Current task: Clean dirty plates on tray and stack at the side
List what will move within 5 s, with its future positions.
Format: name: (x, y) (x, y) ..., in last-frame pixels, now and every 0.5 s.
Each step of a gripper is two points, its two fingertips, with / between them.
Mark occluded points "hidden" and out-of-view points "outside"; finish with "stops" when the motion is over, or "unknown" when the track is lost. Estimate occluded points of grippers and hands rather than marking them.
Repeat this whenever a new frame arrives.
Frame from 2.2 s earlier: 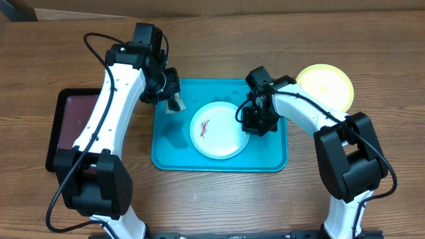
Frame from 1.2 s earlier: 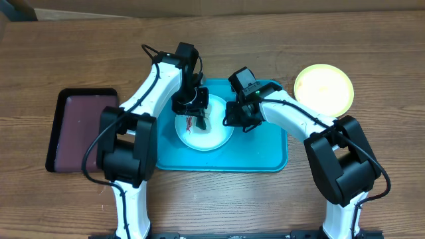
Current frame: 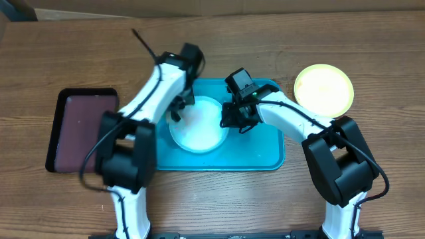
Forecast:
light blue plate: (199, 124) (202, 122) (201, 121) (202, 122) (202, 122) (203, 122) (209, 122) (228, 87) (241, 63) (247, 57) (294, 57)
green sponge: (176, 115) (201, 126) (187, 125) hidden hidden (190, 122) hidden hidden (174, 110) stops
robot's left gripper: (171, 105)/(171, 105) (201, 121)/(201, 121) (179, 118)/(179, 118) (157, 86)/(157, 86) (203, 107)/(203, 107) (180, 116)/(180, 116) (151, 96)/(151, 96) (167, 97)/(168, 97) (171, 103)/(171, 103) stops
robot's right gripper: (230, 122)/(230, 122) (233, 121)/(233, 121) (232, 121)/(232, 121) (233, 121)/(233, 121) (233, 121)/(233, 121) (233, 121)/(233, 121) (240, 119)/(240, 119) (272, 71)/(272, 71) (257, 63)/(258, 63) (262, 58)/(262, 58) (322, 66)/(322, 66)

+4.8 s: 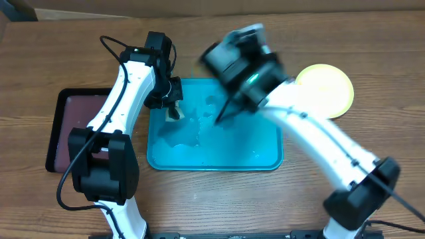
light blue plate: (256, 53) (330, 65) (325, 82) (324, 91) stops
green sponge: (174, 111) (174, 111) (174, 111) (169, 108) (133, 107) (86, 118) (89, 125) (93, 130) (94, 130) stops
robot's left gripper: (171, 104)/(171, 104) (171, 103)/(172, 103) (171, 103)/(172, 103) (172, 101)/(172, 100) (123, 96)/(123, 96) (81, 114)/(81, 114) (82, 127)/(93, 116) (85, 131)/(94, 121) (86, 132)/(88, 130) (87, 134)/(88, 133) (91, 127)/(98, 120)
robot's right gripper: (276, 63)/(277, 63) (370, 84)/(370, 84) (352, 98)/(352, 98) (327, 91)/(344, 106) (231, 101)/(259, 103) (208, 112)/(238, 108) stops

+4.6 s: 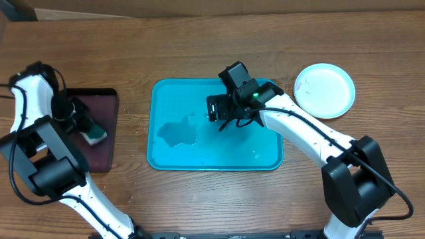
green sponge: (92, 131) (95, 134) (98, 136) (90, 127) (93, 129) (84, 136) (87, 137) (89, 137) (88, 134) stops
robot's left gripper: (85, 129)/(86, 128) (96, 132)/(101, 127) (99, 135)/(99, 135) (82, 122)/(90, 115) (89, 129)/(94, 124) (72, 122)/(89, 107) (77, 148)/(101, 129) (87, 140)/(90, 137) (79, 137)/(96, 122) (74, 136)/(95, 118) (82, 124)/(84, 123)

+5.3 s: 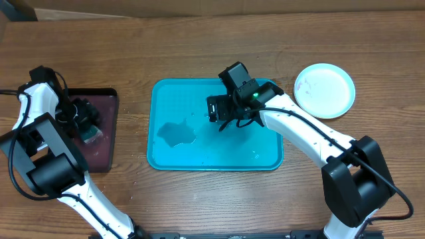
robot's left gripper: (74, 137)/(96, 119) (93, 134)/(95, 132) (74, 136)/(97, 117) (71, 133)/(94, 115) (90, 133)/(92, 131) (88, 138)/(97, 131) (80, 143)/(102, 124) (71, 133)/(95, 113) (67, 129)/(89, 111) (21, 92)/(51, 65) (33, 98)/(63, 71)
robot's right gripper: (211, 111)/(240, 107) (211, 111)/(241, 107) (211, 111)/(241, 107) (211, 111)/(241, 107) (211, 111)/(241, 107) (211, 111)/(240, 107) (211, 111)/(240, 107) (211, 111)/(240, 107) (210, 110)/(240, 106) (212, 113)/(242, 110) (254, 115)/(292, 110)

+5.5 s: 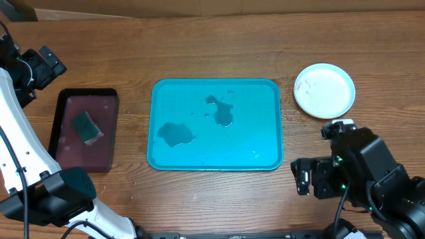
robot's left gripper: (33, 98)/(63, 71) (33, 98)/(63, 71) (33, 98)/(63, 71) (33, 98)/(63, 71) (33, 98)/(63, 71) (33, 98)/(63, 71) (33, 98)/(63, 71) (33, 98)/(63, 71) (35, 103)/(65, 76) (46, 92)/(79, 69) (80, 93)/(112, 76)
robot's right gripper: (295, 167)/(336, 162) (300, 166)/(342, 162) (329, 136)/(368, 141) (313, 139)/(347, 138) (313, 133)/(346, 129) (313, 132)/(347, 129) (315, 134)/(349, 133) stops

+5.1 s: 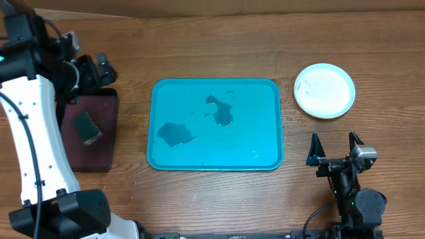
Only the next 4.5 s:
robot's left gripper: (85, 89)/(118, 74) (156, 55)/(190, 68) (136, 88)/(170, 100) (123, 114)/(159, 122) (118, 132)/(154, 133) (120, 143)/(154, 141) (124, 140)/(159, 141) stops

